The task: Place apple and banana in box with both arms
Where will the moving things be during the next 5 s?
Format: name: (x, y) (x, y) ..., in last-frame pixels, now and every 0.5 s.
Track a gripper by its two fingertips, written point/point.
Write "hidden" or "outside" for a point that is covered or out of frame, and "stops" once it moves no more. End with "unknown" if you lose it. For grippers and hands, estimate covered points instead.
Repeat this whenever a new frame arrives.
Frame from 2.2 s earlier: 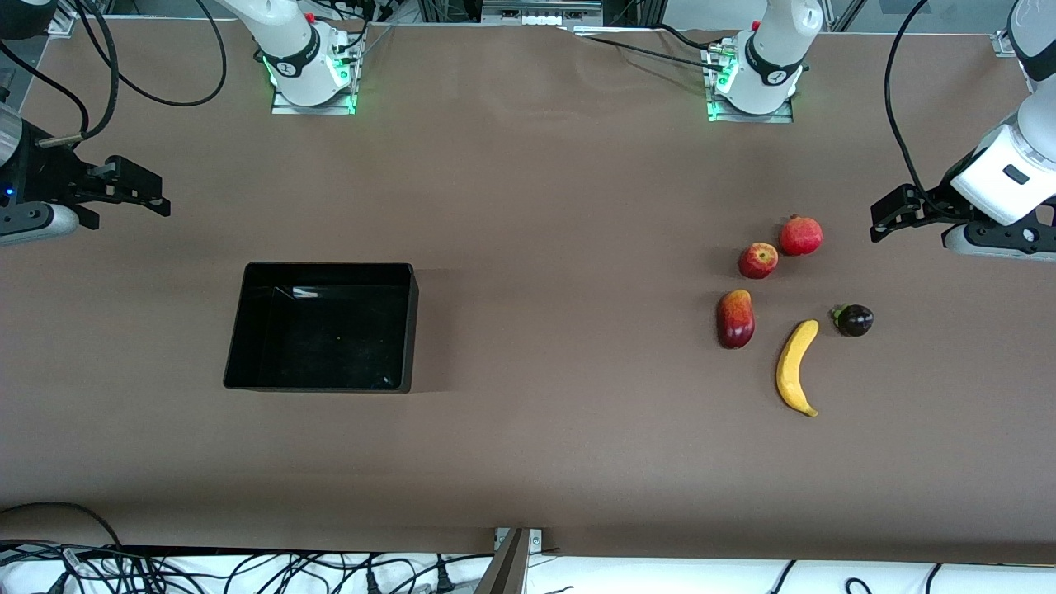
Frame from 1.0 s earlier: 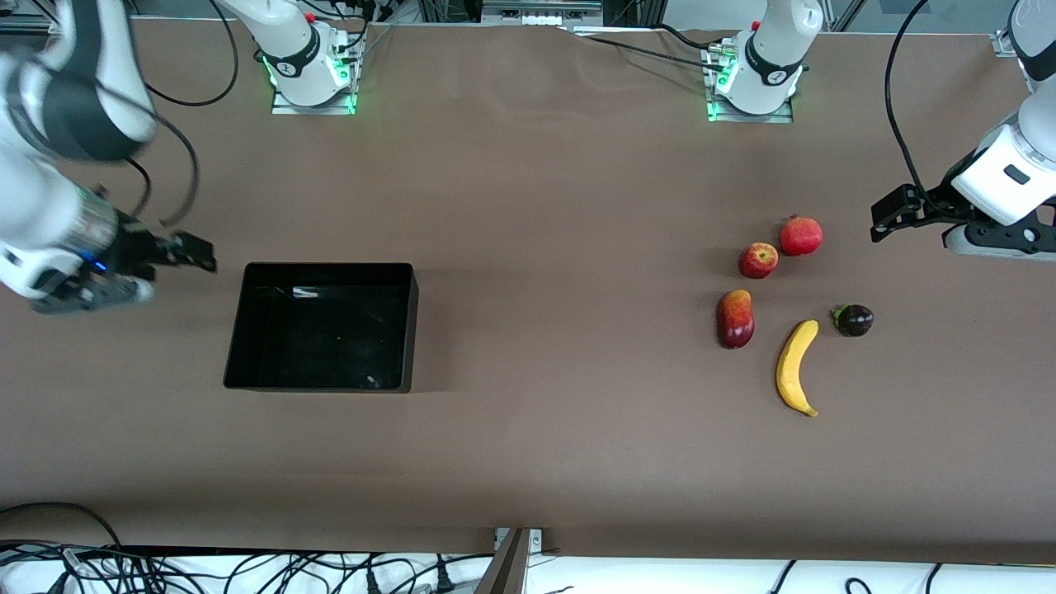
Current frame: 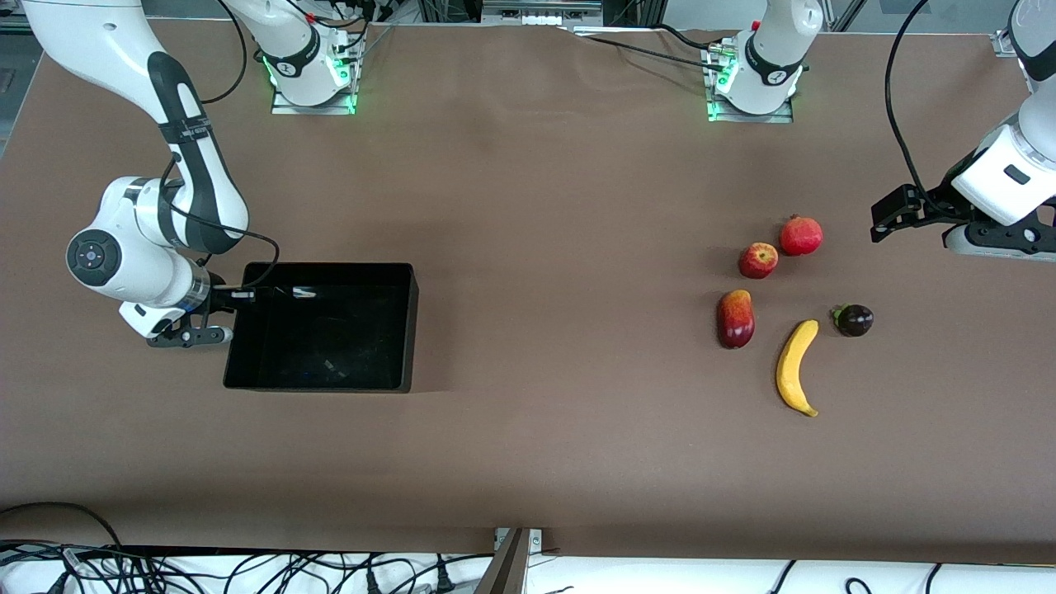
black box: (322, 327) (326, 336) (442, 322) (565, 306) (617, 307) stops
robot's left gripper: (875, 237)/(940, 242) (875, 237)/(940, 242) (875, 237)/(940, 242) (875, 237)/(940, 242) (875, 237)/(940, 242) (875, 237)/(940, 242) (875, 236)/(940, 242) (875, 236)/(940, 242) (875, 236)/(940, 242) (873, 234)/(938, 239) (801, 233)/(857, 242)
robot's right gripper: (231, 308)/(256, 306) (244, 318)/(246, 318) (355, 314)/(358, 313) (492, 282)/(495, 282) (529, 287)/(531, 287) (525, 290)/(537, 289) (470, 287)/(521, 284) (280, 238)/(343, 235) (195, 181)/(258, 178) (140, 179)/(204, 174) (137, 181)/(202, 177)

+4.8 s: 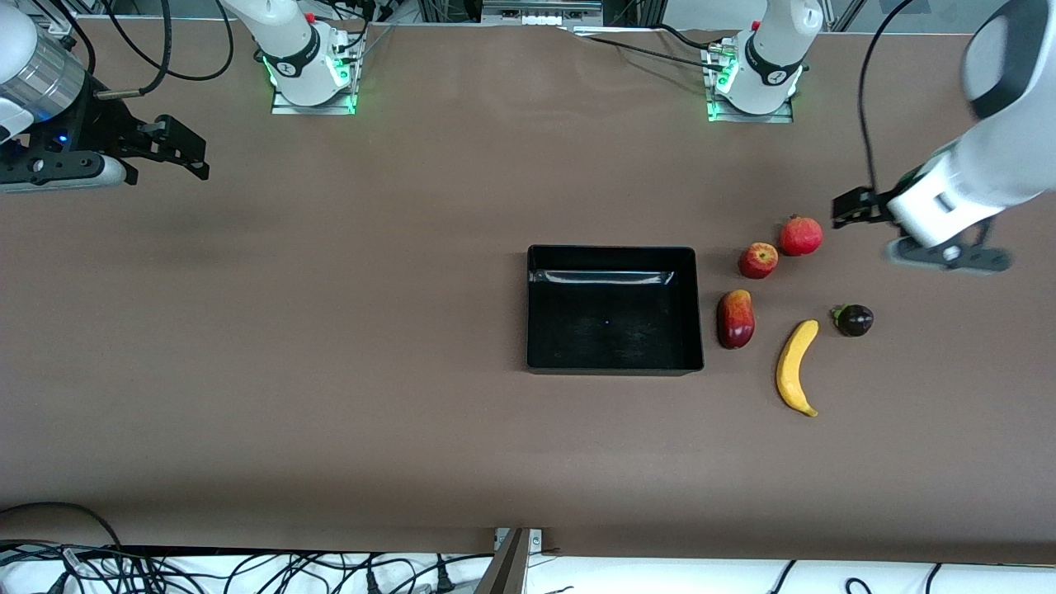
red apple: (759, 261) (759, 261) (759, 261) hidden hidden hidden hidden (648, 279) stops
yellow banana: (794, 368) (794, 368) (794, 368) (794, 368) (794, 368) (794, 368) (794, 368) (794, 368) (794, 368) (794, 368) (772, 363)
robot's left gripper: (835, 224)/(895, 231) (758, 257)/(804, 266) (739, 255)/(781, 266) (744, 258)/(773, 265) (734, 264)/(768, 272) (651, 275)/(683, 279) (628, 283)/(669, 286) (737, 322)/(788, 323) (770, 355)/(815, 366) (776, 360)/(799, 369) (767, 355)/(782, 363)
robot's right gripper: (139, 179)/(204, 175) (139, 191)/(204, 187) (136, 201)/(202, 198) (142, 202)/(208, 198) stops

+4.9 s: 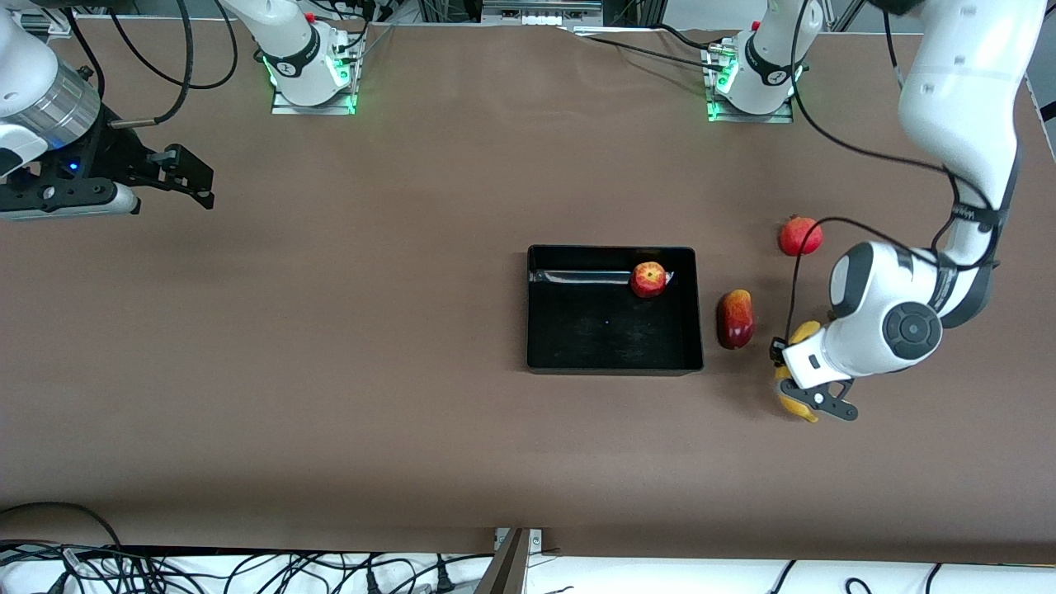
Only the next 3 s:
yellow banana: (794, 371) (689, 330) (616, 317) (604, 317) stops
robot's left gripper: (776, 361)/(792, 368) (670, 312)/(687, 319) (592, 303)/(607, 308) (587, 311)/(615, 321) (681, 278)/(739, 288) (804, 252)/(870, 258) (849, 223)/(915, 231)

